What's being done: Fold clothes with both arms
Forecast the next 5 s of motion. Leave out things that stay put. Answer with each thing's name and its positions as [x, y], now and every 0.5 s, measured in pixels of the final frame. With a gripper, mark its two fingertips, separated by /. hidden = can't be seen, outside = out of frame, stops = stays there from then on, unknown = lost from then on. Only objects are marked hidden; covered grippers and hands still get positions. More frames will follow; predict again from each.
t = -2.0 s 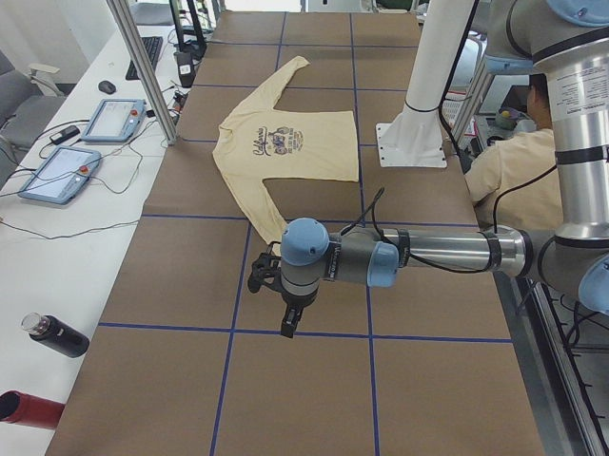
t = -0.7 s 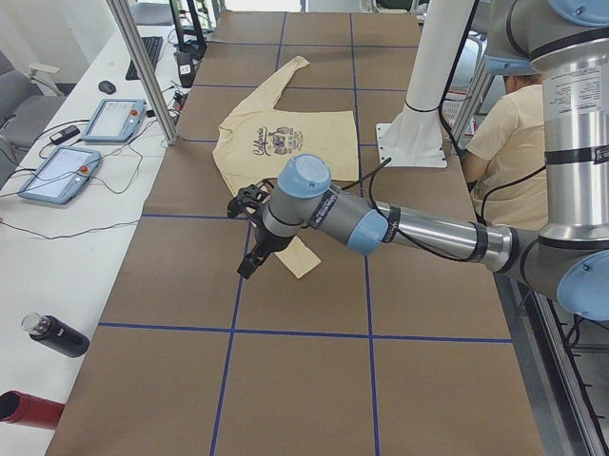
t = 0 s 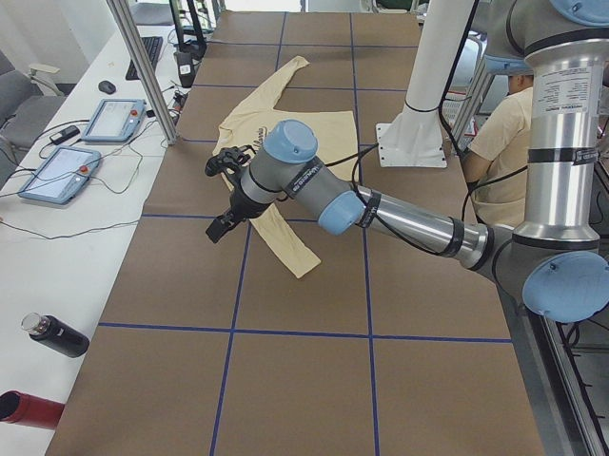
robot's right gripper: outside [297, 20]/[295, 13] [297, 40]/[296, 32] [296, 54]/[296, 48] [297, 59]/[297, 53] [298, 60]/[297, 55] [296, 63]/[296, 58] [296, 61]/[296, 60] [294, 59]/[294, 59] [277, 56]/[277, 56] [255, 67]/[255, 67]

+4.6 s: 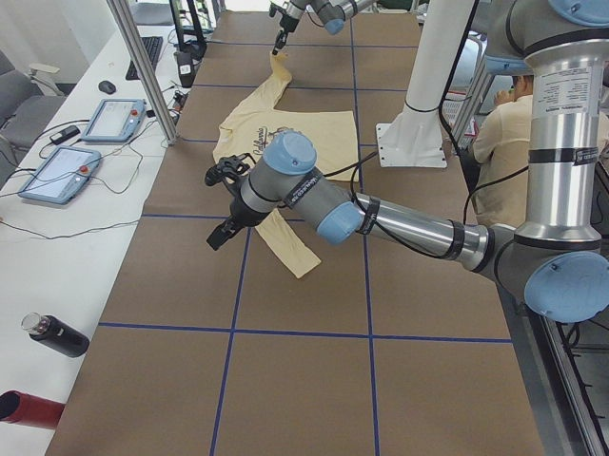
robot's left gripper: [214, 246]/[240, 226] [213, 247]/[239, 227] [214, 247]/[240, 227] [214, 248]/[240, 228] [214, 247]/[239, 227] [213, 247]/[239, 227] [222, 244]/[247, 224] [249, 243]/[269, 223] [269, 260]/[282, 238] [280, 270]/[290, 247] [288, 272]/[296, 252]
robot's right gripper: [271, 56]/[271, 56] [252, 72]/[252, 71] [240, 109]/[240, 109] [242, 134]/[242, 134] [242, 142]/[243, 139] [239, 143]/[248, 131] [241, 115]/[249, 100] [254, 69]/[255, 57] [276, 29]/[272, 18] [289, 12]/[284, 3] [291, 11]/[286, 3]

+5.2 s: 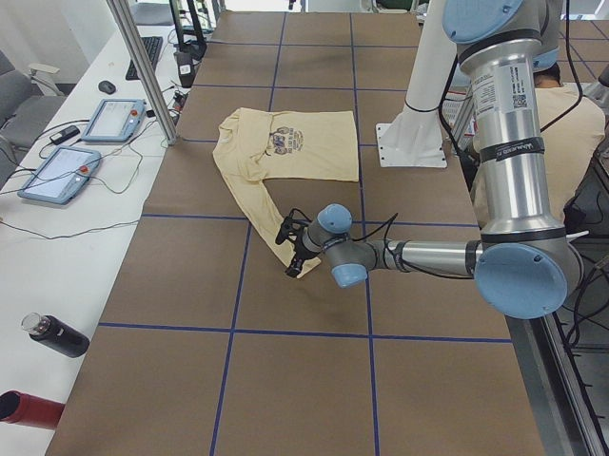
yellow long-sleeved shirt: [278, 160] [278, 160] [278, 160] [278, 160] [278, 160] [278, 158] [278, 154] [279, 149] stops
robot's left gripper: [290, 272]/[297, 254] [292, 277]/[299, 260] [293, 279]/[299, 263] [295, 273]/[299, 264] [300, 259]/[300, 259] [299, 224]/[299, 224] [281, 157]/[281, 157] [264, 113]/[264, 113] [248, 88]/[248, 88] [254, 91]/[254, 89] [262, 87]/[260, 77]

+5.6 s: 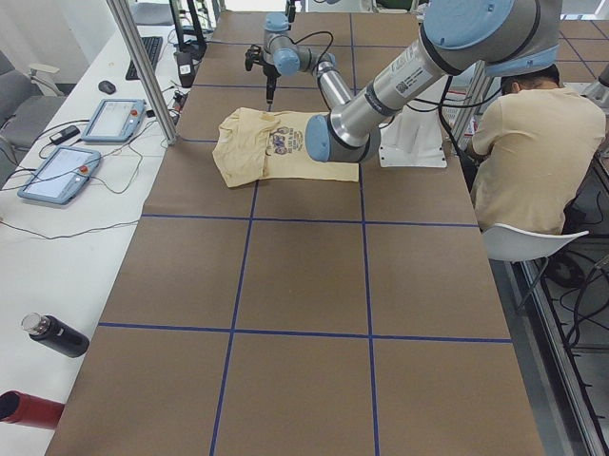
robot's left gripper: [269, 101]/[271, 86] [288, 135]/[294, 117] [314, 162]/[319, 145] [338, 182]/[340, 164] [349, 182]/[350, 167] [354, 182]/[355, 168] [355, 181]/[356, 170] [355, 182]/[356, 172] [355, 179]/[355, 177] stops
robot's right gripper: [288, 29]/[286, 21] [304, 55]/[304, 47] [327, 80]/[327, 71] [334, 88]/[334, 78] [334, 88]/[334, 78] [334, 88]/[334, 78] [334, 89]/[334, 79] [334, 89]/[334, 79] [334, 89]/[334, 79] [336, 93]/[336, 83] [341, 112]/[342, 101]

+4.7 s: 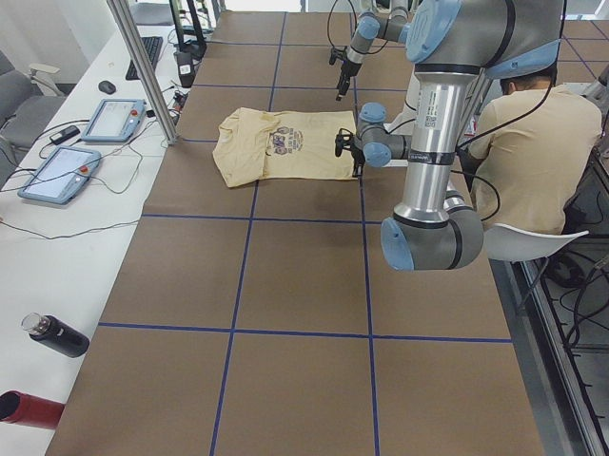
yellow long-sleeved shirt: [282, 146] [282, 146] [282, 146] [282, 146] [282, 146] [282, 146] [282, 146] [283, 145] [283, 142] [301, 137] [310, 138]
robot's left gripper: [354, 176]/[354, 176] [355, 176]/[355, 176] [355, 176]/[355, 176] [355, 176]/[355, 176] [355, 176]/[355, 176] [355, 175]/[355, 175] [355, 174]/[355, 174] [355, 172]/[355, 172] [356, 159]/[356, 159] [375, 122]/[375, 122] [383, 113]/[383, 113]
robot's right gripper: [338, 102]/[338, 92] [343, 115]/[344, 105] [345, 115]/[346, 108] [346, 116]/[347, 109] [348, 117]/[348, 110] [348, 116]/[348, 111] [349, 116]/[349, 111] [348, 114]/[348, 114] [347, 105]/[347, 105] [370, 71]/[370, 70] [376, 63]/[376, 63]

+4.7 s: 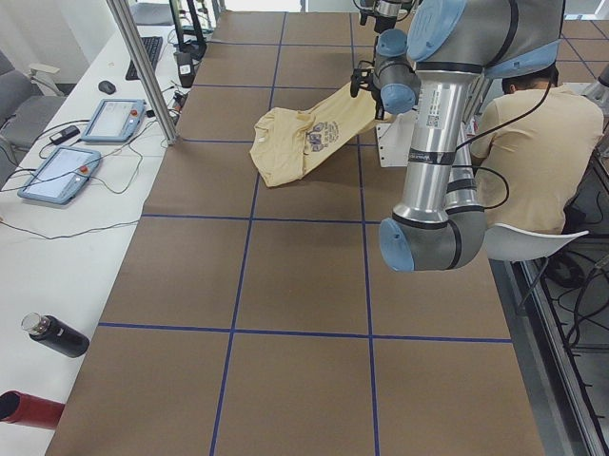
robot's left gripper: [385, 111]/[385, 111] [365, 124]/[365, 124] [329, 135]/[329, 135] [306, 137]/[306, 137] [289, 151]/[289, 151] [279, 165]/[279, 164] [277, 161]/[280, 149] [295, 169]/[300, 152] [325, 179]/[327, 161] [332, 181]/[333, 169] [335, 181]/[336, 170]
robot's right gripper: [382, 62]/[382, 62] [357, 75]/[357, 75] [318, 86]/[318, 86] [299, 82]/[300, 82] [289, 95]/[289, 94] [283, 107]/[284, 107] [281, 104]/[284, 96] [284, 90]/[286, 79] [288, 80]/[289, 69] stops

